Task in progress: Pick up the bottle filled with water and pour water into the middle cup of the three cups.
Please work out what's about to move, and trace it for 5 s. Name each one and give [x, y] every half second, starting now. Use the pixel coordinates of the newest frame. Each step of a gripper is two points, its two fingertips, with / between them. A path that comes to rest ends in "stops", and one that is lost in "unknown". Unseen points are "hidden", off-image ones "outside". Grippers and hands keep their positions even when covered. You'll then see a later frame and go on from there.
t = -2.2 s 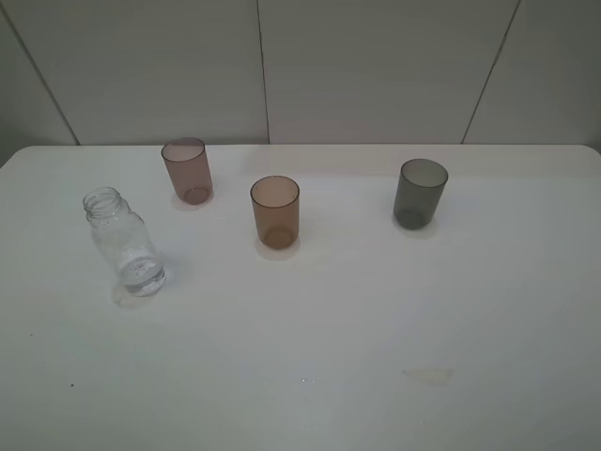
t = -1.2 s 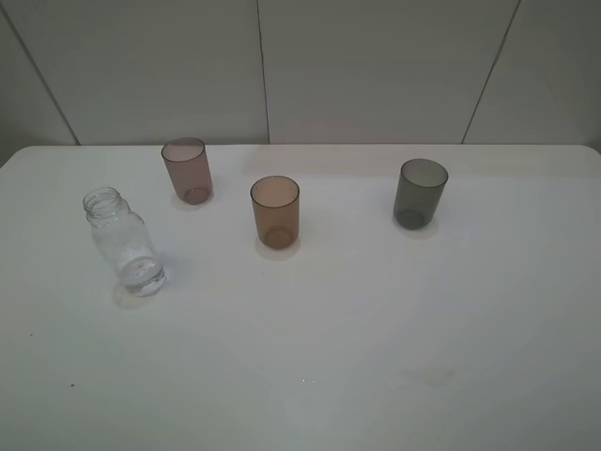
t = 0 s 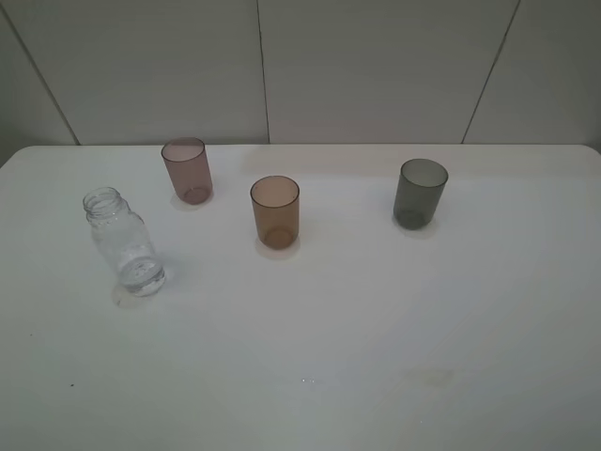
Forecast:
black robot gripper: outside [80, 235]/[21, 210] [92, 240]/[28, 221] [109, 241]/[41, 225] [127, 252]/[62, 236] [138, 289]/[79, 275] [148, 267]/[88, 254] [156, 247]/[97, 235] [162, 239]/[103, 227] [167, 240]/[110, 227] [173, 244]/[116, 229]

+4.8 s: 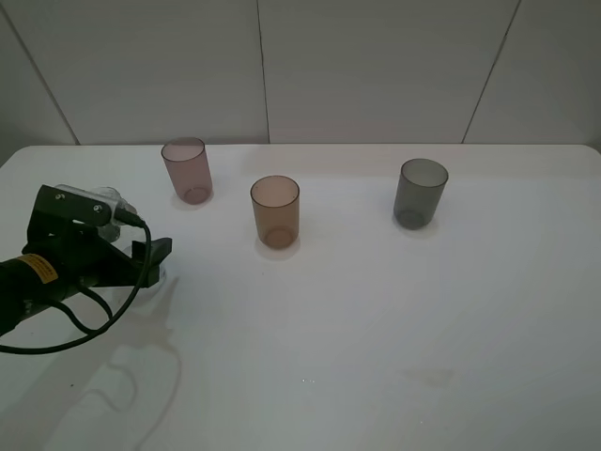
clear plastic bottle: [127, 242] [130, 241] [131, 241] [131, 241] [121, 210] [119, 171] [144, 161] [172, 180] [193, 186] [194, 173] [202, 165]
black robot gripper: [172, 244]/[115, 229] [175, 242]/[119, 228] [169, 240]/[128, 228] [168, 240]/[126, 228] [159, 214]/[117, 201] [157, 185]/[114, 168] [176, 185]/[141, 162] [198, 211]/[177, 174] [212, 220]/[199, 179] [209, 210]/[200, 168] [211, 204]/[208, 161]

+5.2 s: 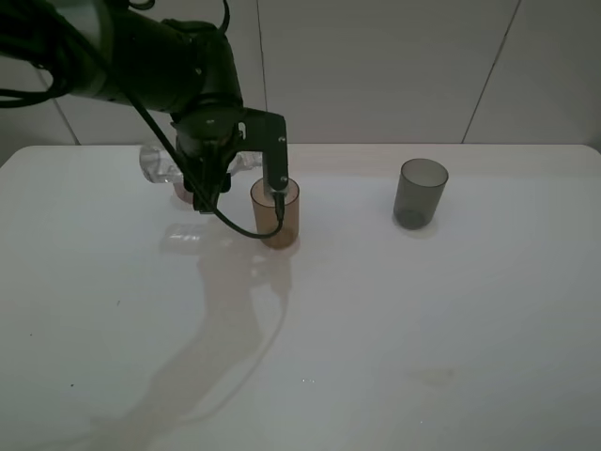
clear plastic bottle: [206, 162] [205, 152] [206, 148] [209, 147] [212, 146] [212, 142] [210, 134] [210, 127] [211, 124] [215, 121] [220, 119]
black robot gripper: [211, 201]/[210, 159] [201, 194]/[209, 150] [199, 191]/[211, 148] [196, 190]/[214, 146] [194, 189]/[217, 145] [192, 186]/[217, 141] [188, 181]/[216, 135] [183, 175]/[215, 128] [182, 169]/[217, 124] [183, 159]/[223, 121] [185, 150]/[230, 117]

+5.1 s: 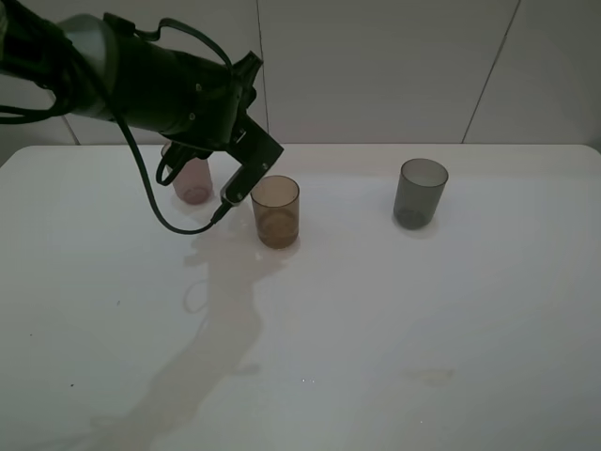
clear plastic bottle: [221, 118] [226, 114] [227, 114] [228, 115] [234, 137] [205, 175] [184, 192] [172, 201] [169, 206] stops
black robot gripper: [185, 148]/[231, 116] [189, 139]/[236, 114] [189, 138]/[238, 114] [191, 141]/[238, 115] [238, 169]/[238, 135] [234, 198]/[202, 172] [218, 204]/[180, 185] [208, 205]/[169, 191] [206, 203]/[158, 188] [204, 198]/[146, 182] [136, 155]/[88, 141]

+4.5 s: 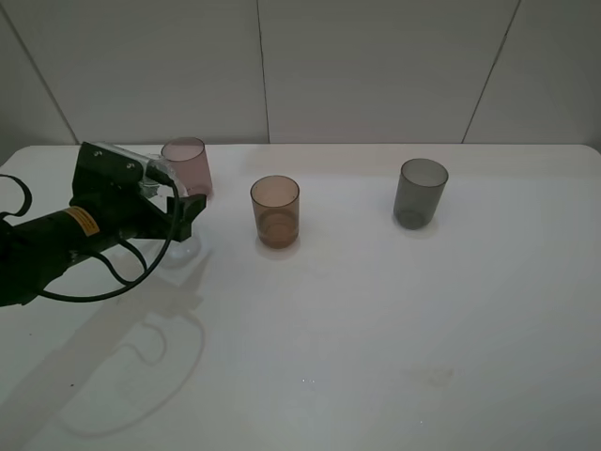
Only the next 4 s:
black robot gripper: [207, 200]/[148, 183] [139, 157]/[90, 143] [71, 114]/[32, 102] outside outside outside outside outside outside

